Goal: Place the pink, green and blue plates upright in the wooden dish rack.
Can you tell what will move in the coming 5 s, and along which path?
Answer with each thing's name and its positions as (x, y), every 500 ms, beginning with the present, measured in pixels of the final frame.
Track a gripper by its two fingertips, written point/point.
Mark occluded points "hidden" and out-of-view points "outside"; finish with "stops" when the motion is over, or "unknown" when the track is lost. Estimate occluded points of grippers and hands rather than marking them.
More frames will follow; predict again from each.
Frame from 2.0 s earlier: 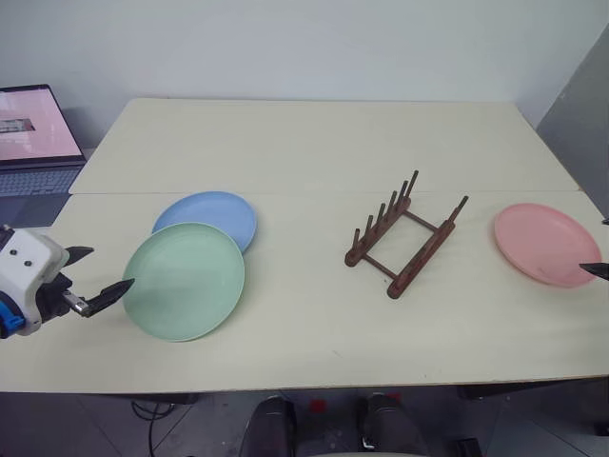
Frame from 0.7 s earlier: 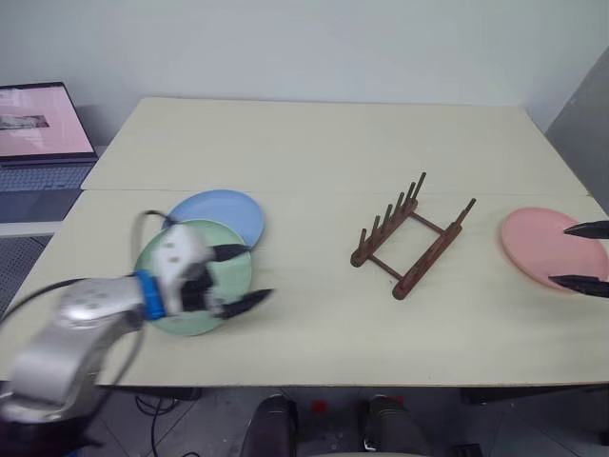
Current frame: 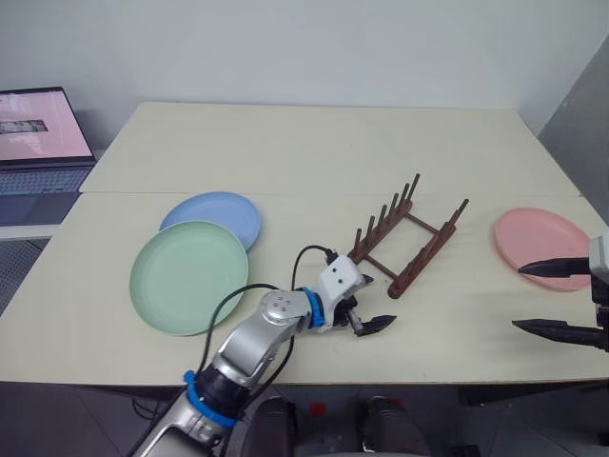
wooden dish rack: (407, 240) (410, 239) (417, 244) (424, 249) (431, 251) (433, 250) (435, 249) (435, 247) (433, 235) (432, 223) (427, 221)
left gripper: (374, 279)/(397, 317) (395, 277)/(416, 305) (387, 278)/(400, 300) (378, 279)/(384, 295) (380, 286)/(383, 299) (383, 299)/(385, 308) (386, 311)/(388, 316) (395, 289)/(397, 294) (396, 268)/(398, 272) (392, 250)/(394, 255) (351, 247)/(356, 264)
right gripper: (518, 270)/(511, 322) (508, 281)/(505, 334) (505, 288)/(502, 342) (501, 295)/(498, 349) (496, 299)/(492, 342) (491, 298)/(488, 324) (485, 297)/(484, 305) (472, 286)/(471, 290) (466, 271)/(466, 275) (464, 259)/(463, 263) (478, 251)/(467, 271)

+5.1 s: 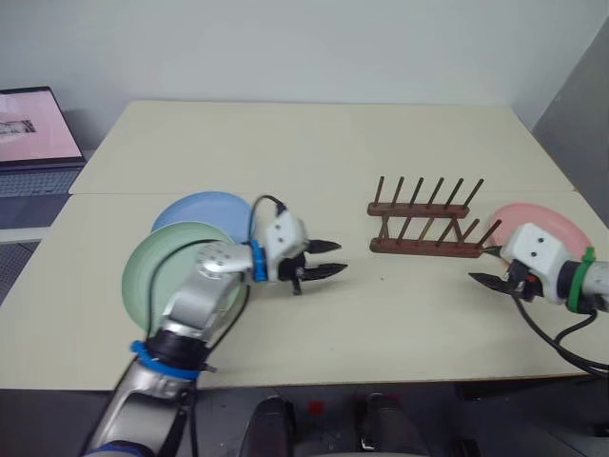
pink plate: (547, 247) (545, 245) (542, 242) (540, 199) (527, 125) (490, 159) (495, 170) (494, 189) stops
left gripper: (343, 247)/(348, 266) (346, 240)/(352, 299) (378, 245)/(379, 311) (376, 233)/(379, 297) (367, 214)/(374, 276) (372, 216)/(380, 278) (375, 216)/(381, 278) (379, 211)/(385, 274) (264, 190)/(294, 229) (175, 199)/(211, 220) (168, 260)/(174, 278)
right gripper: (481, 249)/(468, 273) (527, 241)/(501, 271) (519, 252)/(505, 266) (518, 211)/(517, 217) (518, 135)/(519, 142) (496, 152)/(500, 157) (504, 153)/(509, 158) (512, 142)/(520, 154) (479, 144)/(476, 183) (423, 169)/(420, 229) (378, 205)/(385, 267)

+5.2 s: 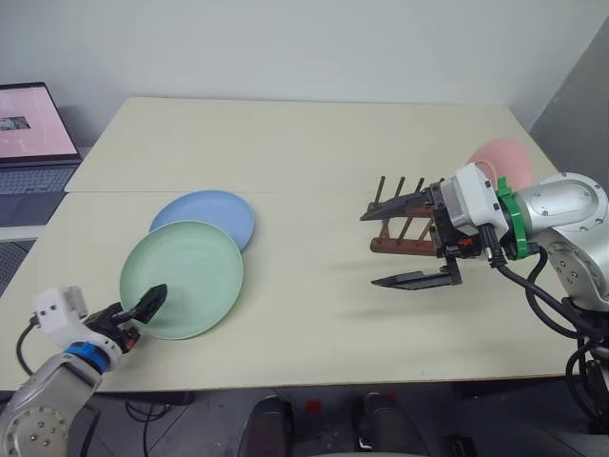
green plate: (187, 278) (202, 261) (266, 186) (312, 143) (321, 147) (343, 114) (435, 100) (460, 155) (449, 180) (446, 191) (447, 191)
left gripper: (166, 285)/(159, 301) (161, 262)/(159, 272) (209, 186)/(209, 195) (257, 142)/(258, 151) (267, 141)/(270, 152) (244, 143)/(271, 166) (330, 198)/(346, 246) (351, 197)/(365, 248) (355, 198)/(369, 250) (325, 184)/(347, 228) (211, 206)/(224, 234)
right gripper: (360, 219)/(371, 282) (358, 218)/(369, 283) (346, 191)/(350, 250) (340, 176)/(341, 213) (340, 188)/(343, 194) (363, 157)/(355, 166) (431, 139)/(437, 144) (457, 170)/(462, 176) (450, 180)/(456, 184) (475, 135)/(453, 156) (420, 146)/(399, 196)

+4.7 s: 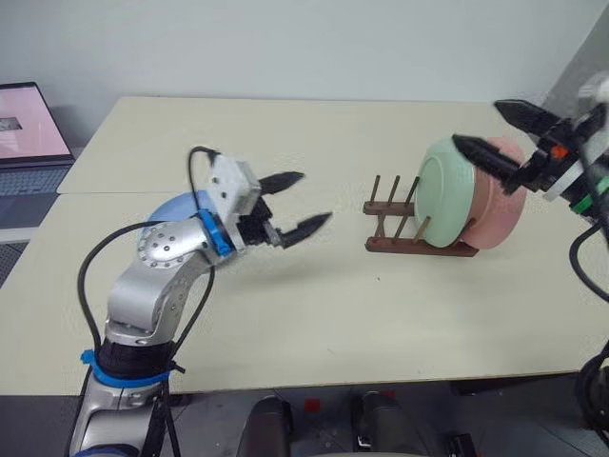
blue plate: (199, 229) (199, 229) (200, 229) (224, 218) (293, 186) (296, 176) (296, 167) (346, 94) (416, 125) (410, 165) (406, 177)
left gripper: (304, 174)/(332, 213) (149, 227)/(152, 248) (178, 242)/(174, 257) (190, 232)/(189, 240) (245, 184)/(245, 192) (247, 177)/(248, 184) (250, 165)/(250, 178) (284, 189)/(304, 225) (322, 194)/(334, 239) (321, 191)/(332, 235) (295, 200)/(308, 241)
right gripper: (494, 103)/(452, 136) (370, 175)/(364, 235) (352, 184)/(351, 244) (348, 188)/(348, 247) (328, 201)/(329, 251) (320, 207)/(323, 233) (313, 210)/(317, 216) (365, 146)/(351, 154) (410, 143)/(416, 147) (407, 170)/(413, 174) (456, 153)/(438, 178)

